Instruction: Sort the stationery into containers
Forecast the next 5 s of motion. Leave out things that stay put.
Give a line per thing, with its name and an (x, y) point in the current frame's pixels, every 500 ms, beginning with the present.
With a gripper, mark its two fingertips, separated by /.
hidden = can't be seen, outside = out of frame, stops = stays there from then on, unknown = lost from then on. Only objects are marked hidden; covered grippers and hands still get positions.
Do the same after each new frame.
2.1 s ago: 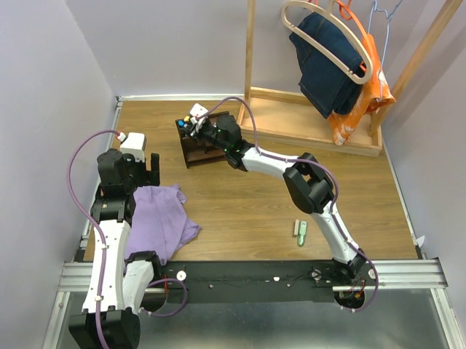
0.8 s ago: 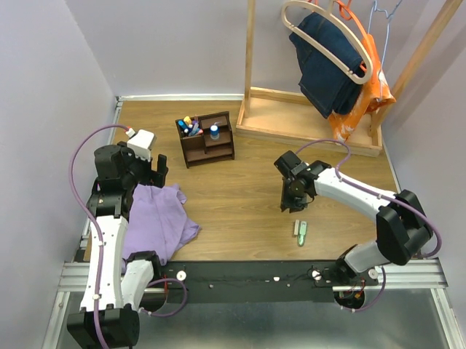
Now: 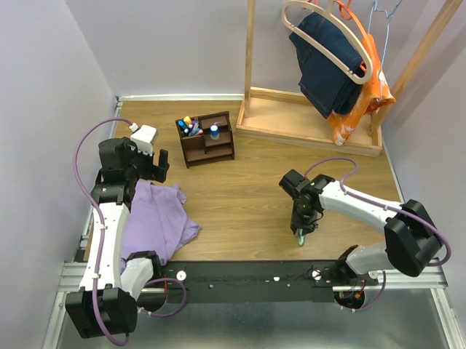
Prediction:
small off-white eraser: hidden (296, 228) hidden (296, 230) (295, 230) hidden (235, 159) (223, 152) (213, 153) stops
robot's left gripper: (143, 156)/(167, 164) (143, 161)/(168, 168) (143, 164)/(168, 171) (144, 165)/(168, 172) (145, 167)/(169, 174) (143, 165)/(168, 172) (140, 161)/(166, 170) (139, 161)/(164, 173) (140, 165)/(165, 177) stops
robot's right gripper: (296, 232)/(302, 233) (292, 229)/(297, 230) (294, 231)/(299, 232) (291, 233)/(299, 235) (291, 234)/(295, 235) (273, 202)/(273, 202) (241, 171)/(241, 171) (225, 160)/(225, 160) (216, 161)/(216, 161) (214, 157)/(214, 157) (214, 156)/(214, 156)

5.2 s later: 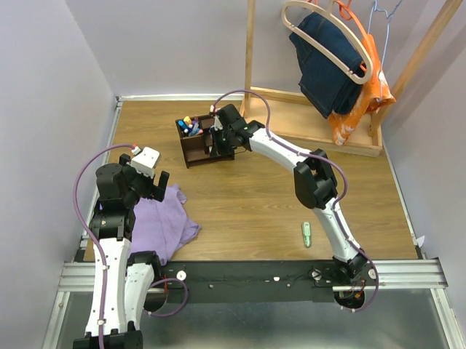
mint green highlighter: (307, 235) (307, 235) (307, 235) (307, 235) (307, 235) (307, 235) (306, 235) (306, 234) (300, 229) (265, 193) (237, 172)
robot's left gripper: (141, 168)/(166, 179) (141, 168)/(166, 179) (142, 169)/(167, 179) (143, 168)/(168, 180) (146, 169)/(170, 181) (148, 165)/(171, 176) (145, 158)/(169, 170) (146, 158)/(169, 169) (145, 159)/(169, 170) (144, 158)/(169, 168) (140, 157)/(166, 168)
robot's right gripper: (213, 155)/(213, 155) (210, 154)/(212, 153) (207, 155)/(212, 153) (235, 175)/(242, 173) (296, 203)/(308, 204) (304, 222)/(317, 225) (304, 238)/(312, 239) (302, 239)/(311, 241) (303, 238)/(308, 239) (263, 198)/(267, 198) (233, 177)/(237, 176)

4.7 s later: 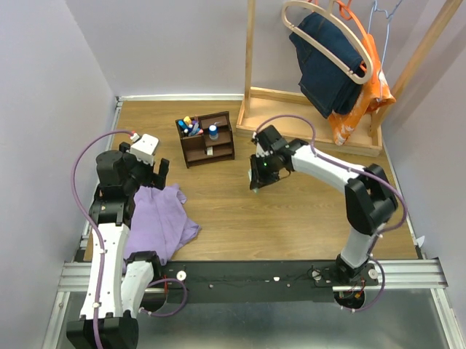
mint green highlighter: (253, 181) (224, 165) (221, 161) (220, 158) (219, 157) (219, 155) (219, 153) stops
robot's left gripper: (142, 157)/(167, 168) (141, 160)/(166, 171) (141, 162)/(166, 174) (141, 163)/(167, 174) (142, 167)/(167, 177) (144, 169)/(169, 180) (145, 170)/(170, 180) stops
robot's right gripper: (252, 188)/(256, 187) (224, 172)/(228, 171) (223, 171)/(226, 170) (219, 164)/(223, 163) (218, 163)/(222, 162) (219, 159)/(222, 159) (219, 158)/(223, 157) (219, 153)/(222, 152) (217, 149)/(221, 148) stops

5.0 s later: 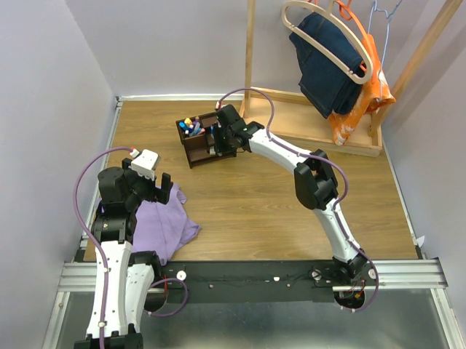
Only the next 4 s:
robot's right gripper: (215, 150)/(221, 149) (221, 154)/(228, 152) (229, 148)/(237, 146) (231, 143)/(238, 141) (234, 142)/(234, 142) (239, 152)/(239, 152) (238, 154)/(239, 154) (241, 170)/(253, 168) (283, 156)/(306, 156)

